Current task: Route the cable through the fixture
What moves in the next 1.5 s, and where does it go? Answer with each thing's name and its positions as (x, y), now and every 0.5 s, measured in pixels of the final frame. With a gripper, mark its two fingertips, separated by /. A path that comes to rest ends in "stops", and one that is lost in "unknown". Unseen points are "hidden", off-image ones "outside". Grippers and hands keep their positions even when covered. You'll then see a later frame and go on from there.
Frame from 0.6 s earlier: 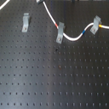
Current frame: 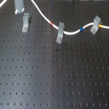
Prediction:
robot gripper: outside (21, 9)/(21, 6) (18, 11)/(19, 8) (18, 16)/(19, 12)

